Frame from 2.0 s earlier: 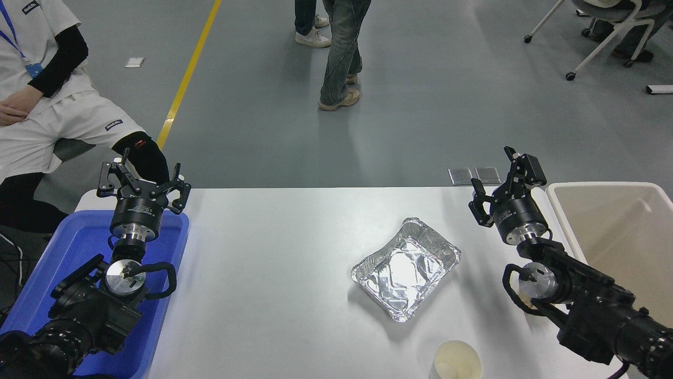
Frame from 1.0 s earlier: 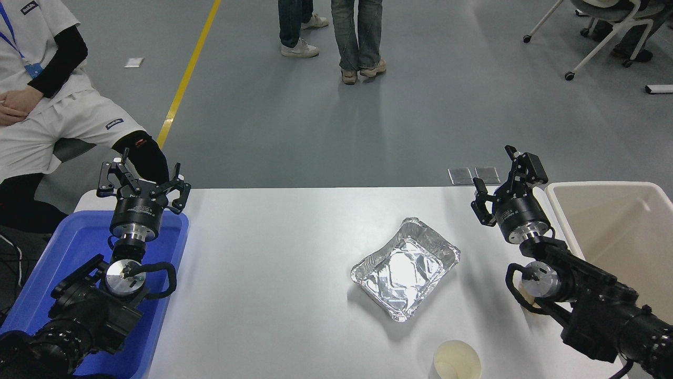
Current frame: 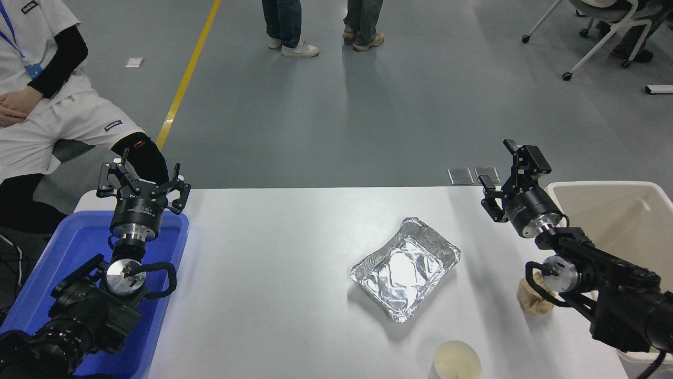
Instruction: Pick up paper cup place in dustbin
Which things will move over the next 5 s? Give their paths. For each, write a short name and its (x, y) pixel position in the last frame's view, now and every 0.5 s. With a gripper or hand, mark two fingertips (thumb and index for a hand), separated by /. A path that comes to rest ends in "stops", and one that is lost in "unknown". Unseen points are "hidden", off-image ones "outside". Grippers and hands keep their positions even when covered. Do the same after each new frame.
robot's right gripper: (505, 142)/(482, 175) (497, 147)/(491, 183) (483, 153)/(495, 185) (469, 184)/(503, 203) (482, 190)/(526, 196) (498, 178)/(549, 173) (508, 185)/(562, 178) (501, 236)/(551, 231) (485, 279)/(534, 278) (468, 325)/(515, 328) (468, 354)/(514, 355)

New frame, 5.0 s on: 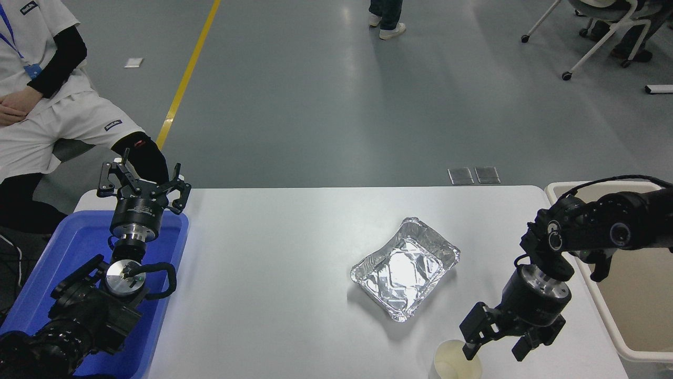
white paper cup: (456, 362) (456, 362) (456, 362) (456, 362) (456, 362) (455, 357) (483, 313) (500, 243) (514, 187) (541, 163) (603, 151)
human hand on the right: (2, 99)/(1, 107) (1, 90)/(0, 103) (0, 84)/(8, 100) (0, 92)/(16, 103) (0, 102)/(4, 117) stops
robot's right gripper: (468, 356)/(514, 357) (457, 355)/(501, 355) (456, 356)/(499, 357) (453, 357)/(490, 359) (471, 370)/(471, 370) (469, 365)/(469, 365) (496, 323)/(496, 323) (516, 244)/(516, 244) (534, 180)/(534, 180) (557, 164)/(557, 164) (626, 143)/(626, 143)

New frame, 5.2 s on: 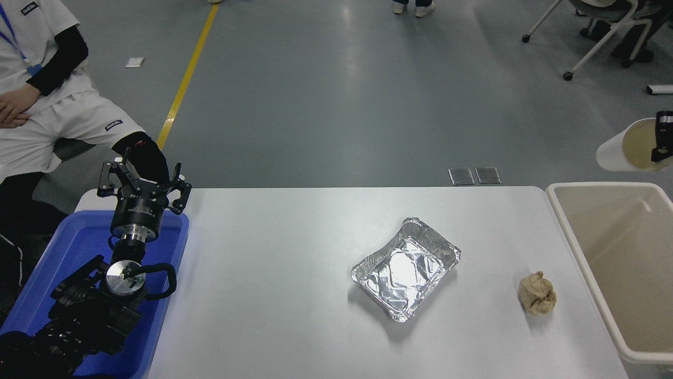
white paper cup: (633, 146) (664, 186) (669, 218) (657, 243) (659, 241) (660, 245) hidden hidden hidden hidden hidden
human hand on the right: (0, 101)/(0, 118) outside outside outside outside outside outside (0, 84)/(0, 100) (0, 91)/(1, 105) (0, 92)/(0, 107) (1, 97)/(1, 109)
robot's right gripper: (656, 153)/(656, 153) outside outside (671, 266)/(671, 266) outside (670, 254)/outside (672, 244)/outside outside (663, 216)/outside (621, 207)/(646, 245) (587, 224)/(625, 256)

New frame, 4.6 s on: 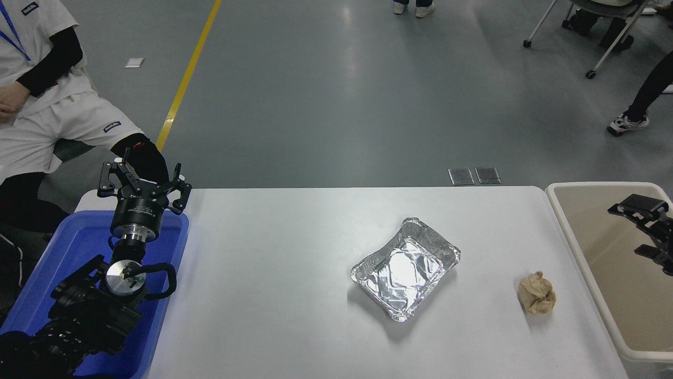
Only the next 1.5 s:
robot's right gripper: (613, 208)/(638, 246) (583, 227)/(626, 255) (561, 214)/(618, 220) (510, 204)/(563, 197)

